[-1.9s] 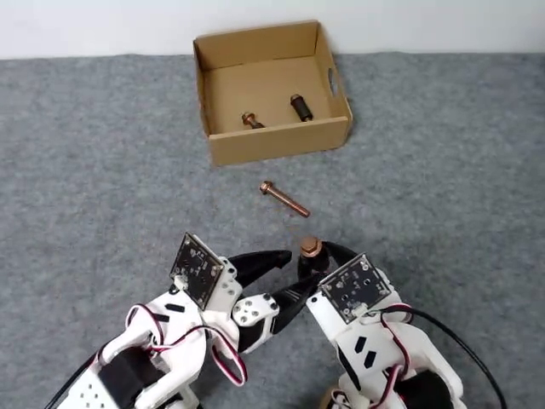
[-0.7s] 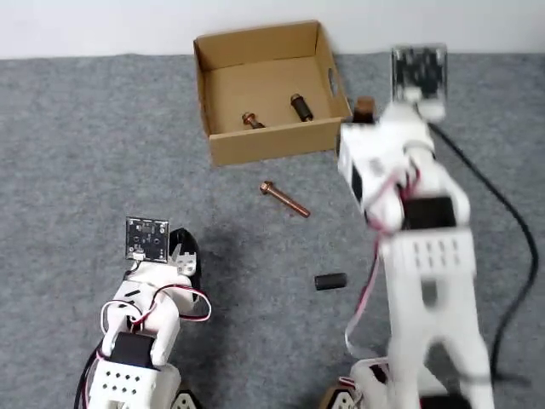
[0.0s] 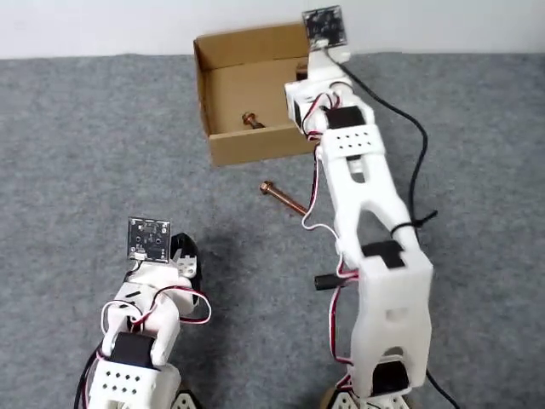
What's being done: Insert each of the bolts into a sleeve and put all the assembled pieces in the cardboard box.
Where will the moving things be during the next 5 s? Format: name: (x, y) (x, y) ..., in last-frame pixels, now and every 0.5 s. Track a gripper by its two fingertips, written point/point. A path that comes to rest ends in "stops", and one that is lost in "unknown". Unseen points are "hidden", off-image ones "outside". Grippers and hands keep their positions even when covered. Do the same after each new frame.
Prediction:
copper bolt: (306, 87) (302, 95) hidden (306, 113) hidden (306, 113) stops
black sleeve: (305, 84) (301, 93) hidden (300, 112) hidden (300, 112) stops
black sleeve: (330, 281) (330, 281) (330, 281) (330, 281) (330, 281) (330, 281) (330, 281) hidden (327, 280) hidden (413, 277)
left gripper: (181, 235)/(186, 237) (181, 235)/(186, 237) (181, 235)/(186, 237) (176, 234)/(182, 235) (166, 231)/(172, 232) (161, 229)/(167, 230) (159, 228)/(166, 229) (159, 228)/(166, 229) (154, 226)/(161, 227) (147, 222)/(154, 224) (173, 203)/(188, 205)
right gripper: (299, 85)/(313, 82) (295, 103)/(311, 95) (297, 123)/(315, 110) (307, 161)/(322, 147) (321, 231)/(329, 212) (332, 295)/(331, 268) (329, 291)/(328, 272) (327, 287)/(326, 272) (338, 278)/(344, 266) (375, 263)/(393, 261) (402, 275)/(422, 280)

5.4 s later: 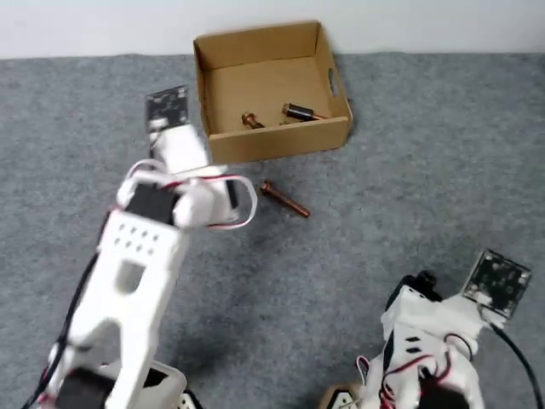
copper bolt: (284, 199) (284, 199) (284, 199) (283, 201) (284, 179) (266, 186) (250, 196) (240, 203) (261, 228) (279, 244) (275, 234)
black sleeve: (424, 283) (427, 283) (433, 285) (433, 285) (433, 285) (433, 285) (401, 277) (347, 264) (307, 280) (300, 271) (298, 267)
left gripper: (198, 174)/(223, 178) (251, 181)/(277, 186) (261, 186)/(286, 188) (267, 193)/(284, 193) (277, 161)/(288, 161) (260, 161)/(272, 162) (243, 174)/(256, 175) (231, 187)/(244, 190) (247, 214)/(263, 218) (265, 229)/(282, 234) (260, 219)/(277, 224)
right gripper: (412, 279)/(432, 289) (415, 278)/(435, 289) (421, 279)/(440, 291) (421, 279)/(440, 291) (421, 279)/(440, 291) (421, 279)/(440, 291) (389, 275)/(409, 281) (336, 267)/(358, 265) (296, 284)/(317, 275) (290, 276)/(310, 265) (288, 271)/(307, 260)

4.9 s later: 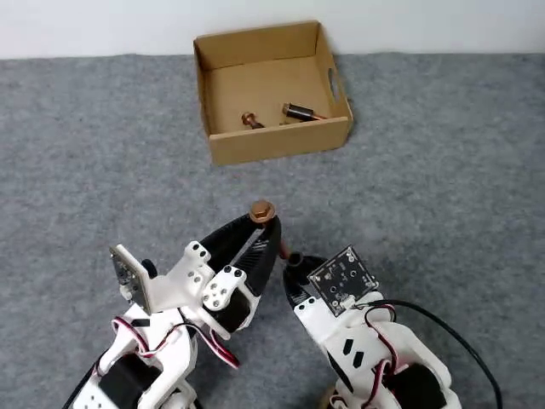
copper bolt: (273, 232) (283, 242) (284, 239) (284, 239) (284, 238) (285, 240) (299, 275) (311, 270) (349, 222) (346, 137) (320, 95)
black sleeve: (298, 267) (298, 267) (301, 266) (301, 265) (302, 265) (302, 265) (300, 272) (310, 269) (349, 220) (351, 143) hidden
left gripper: (258, 217)/(275, 222) (269, 228)/(285, 232) (270, 225)/(287, 229) (270, 223)/(287, 228) (269, 222)/(286, 226) (270, 224)/(287, 228) (289, 258)/(304, 269) (258, 247)/(287, 268) (181, 221)/(189, 224) (157, 236)/(164, 238) (159, 260)/(166, 262)
right gripper: (288, 271)/(307, 260) (288, 271)/(307, 260) (290, 270)/(308, 257) (290, 269)/(309, 256) (290, 268)/(310, 256) (290, 268)/(310, 256) (290, 272)/(310, 259) (299, 265)/(319, 251) (336, 213)/(360, 209) (331, 130)/(356, 129) (309, 92)/(328, 90)

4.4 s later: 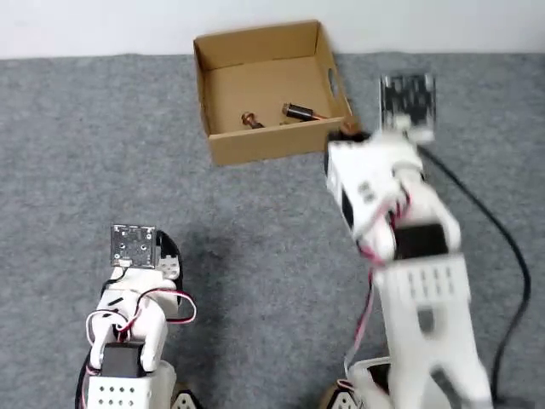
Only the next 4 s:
copper bolt: (351, 146) (325, 104) (309, 78) hidden hidden hidden (316, 90) stops
black sleeve: (351, 143) hidden hidden hidden hidden hidden (317, 90) stops
left gripper: (157, 232)/(163, 233) (159, 255)/(166, 257) (160, 269)/(167, 271) stops
right gripper: (336, 137)/(361, 136) (314, 100)/(333, 97) (301, 80)/(318, 76) (301, 87)/(320, 81) (301, 100)/(324, 91) (313, 91)/(339, 88) (354, 132)/(383, 132) (372, 197)/(391, 200) (359, 253)/(370, 253)

